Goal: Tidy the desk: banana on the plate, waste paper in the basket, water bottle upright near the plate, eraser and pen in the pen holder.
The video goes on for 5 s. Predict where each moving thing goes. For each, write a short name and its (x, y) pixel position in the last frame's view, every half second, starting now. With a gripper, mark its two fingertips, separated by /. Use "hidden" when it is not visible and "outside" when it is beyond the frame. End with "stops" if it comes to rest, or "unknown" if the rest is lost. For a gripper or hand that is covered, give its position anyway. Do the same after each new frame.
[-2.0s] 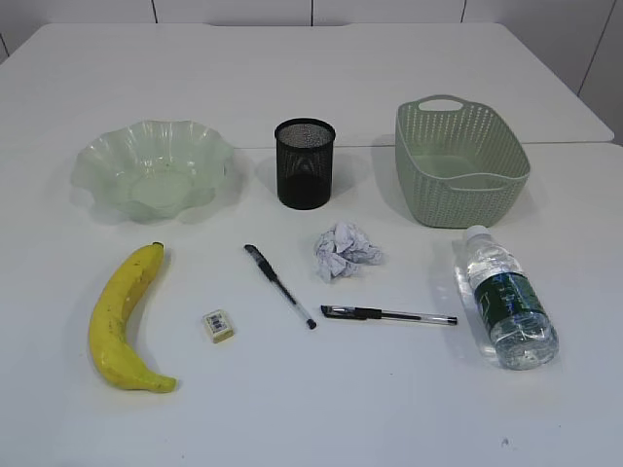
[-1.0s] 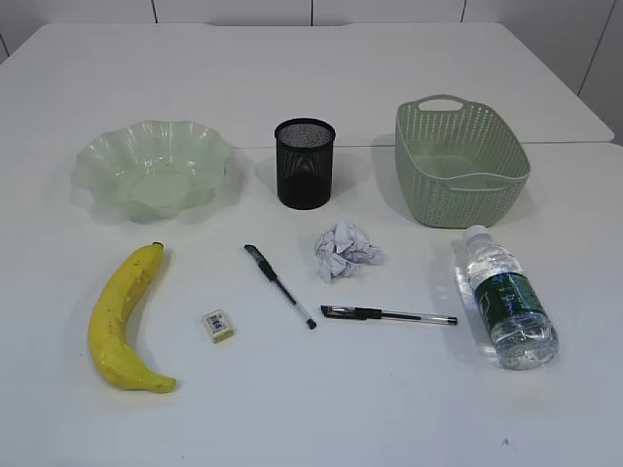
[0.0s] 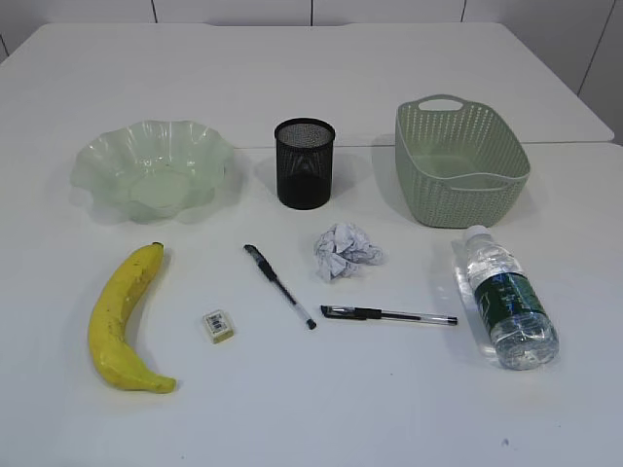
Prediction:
robot's left gripper: outside outside outside outside (37, 280)/(91, 273) (84, 298)/(136, 289) (89, 319)/(139, 310) (97, 314)/(147, 309) (89, 312)/(135, 309) stops

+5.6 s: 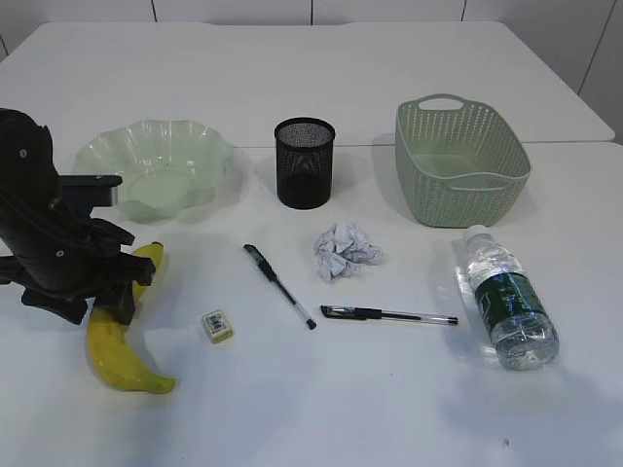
yellow banana: (121, 320) (116, 322) (111, 293) (118, 200) (136, 113) (149, 108) (159, 130) (158, 159) (148, 175) stops
robot's left gripper: (96, 322)/(135, 321) (106, 321)/(129, 320) (104, 296)/(126, 295) (109, 195)/(131, 194) (120, 112)/(139, 107) (131, 112)/(146, 103) (144, 142)/(156, 131) (142, 152)/(161, 135) (138, 148)/(160, 133) (79, 81)/(104, 74) (37, 132)/(65, 128)

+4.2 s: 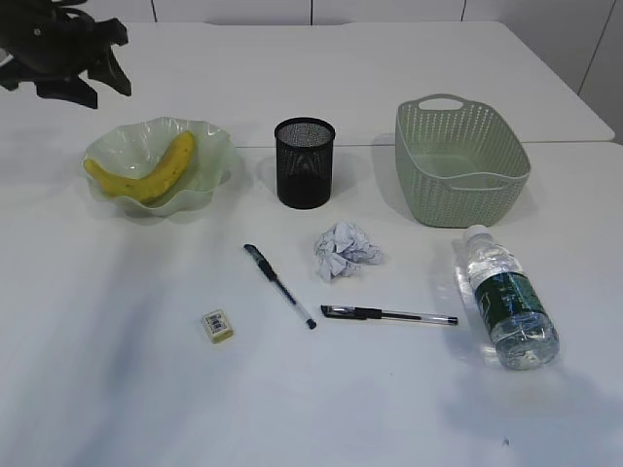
crumpled paper ball: (347, 251) (347, 251) (347, 251) (347, 251) (347, 251) (347, 251) (347, 251) (347, 251) (348, 252) (351, 251) (354, 196)
robot's left gripper: (106, 106)/(132, 96) (55, 96)/(81, 92) (2, 171)/(32, 167) outside outside outside outside outside outside outside outside
robot's right gripper: outside outside outside outside (549, 126)/(616, 123) (398, 156)/(453, 148) (327, 225)/(374, 211) (317, 240)/(361, 226) (327, 253)/(369, 239) (343, 256)/(354, 253) (349, 197)/(352, 196)

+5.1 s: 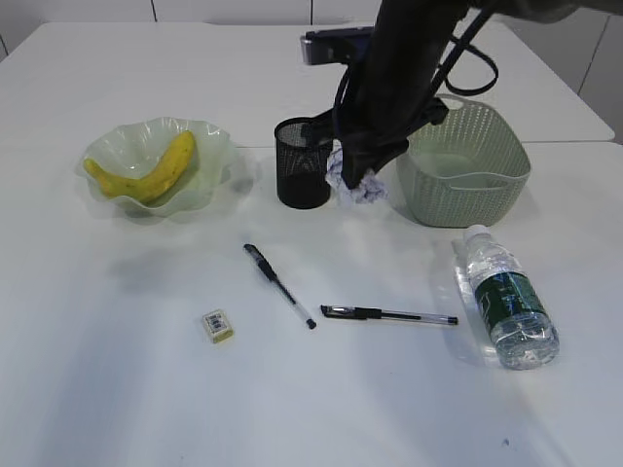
crumpled paper ball: (354, 178) (367, 127) (458, 85) (479, 93) (482, 106) (475, 118) (473, 120) (472, 122) (458, 176) (456, 185) (456, 185)
robot's right gripper: (350, 183)/(354, 182) (364, 130)/(368, 129) (455, 88)/(459, 88) (498, 75)/(501, 76) (475, 124)/(478, 124) (472, 119)/(476, 119) (468, 109)/(471, 109) (463, 95)/(489, 96) (456, 116)/(491, 120) (479, 100)/(519, 103) (468, 61)/(509, 62)

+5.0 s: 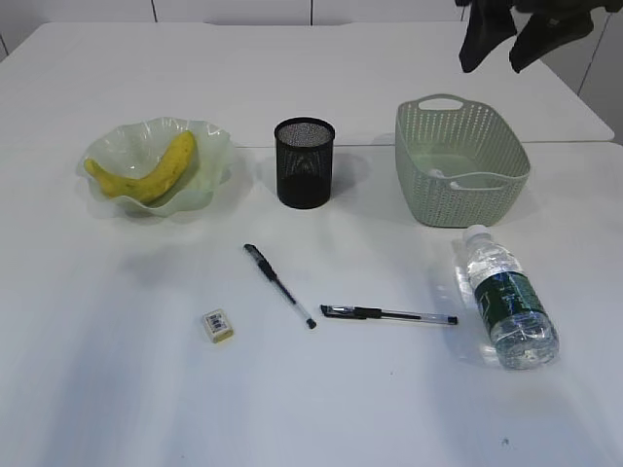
robot's right gripper: (468, 64)/(510, 64) (538, 198)/(586, 196) (568, 237)/(617, 234) (559, 227)/(607, 226) (556, 222)/(605, 221) (552, 215)/(601, 214) (552, 215)/(600, 214) (552, 213)/(600, 212) (540, 193)/(587, 191) (471, 215)/(516, 212) (462, 234)/(506, 228)

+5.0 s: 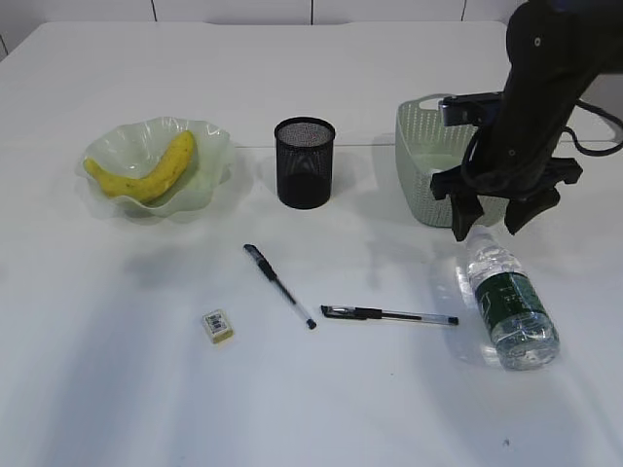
clear water bottle with green label: (509, 301) (509, 301) (509, 301) (509, 301) (504, 301) (502, 301) (504, 300) (516, 291) (548, 302) (563, 278) (571, 265)
robot's right gripper: (463, 237)/(508, 231) (474, 245)/(523, 244) (467, 257)/(517, 256) (457, 257)/(511, 257) (456, 271)/(509, 271) (459, 278)/(505, 278) (463, 277)/(498, 277) (472, 259)/(508, 259) (506, 290)/(546, 286) (534, 238)/(579, 233) (490, 202)/(527, 191)

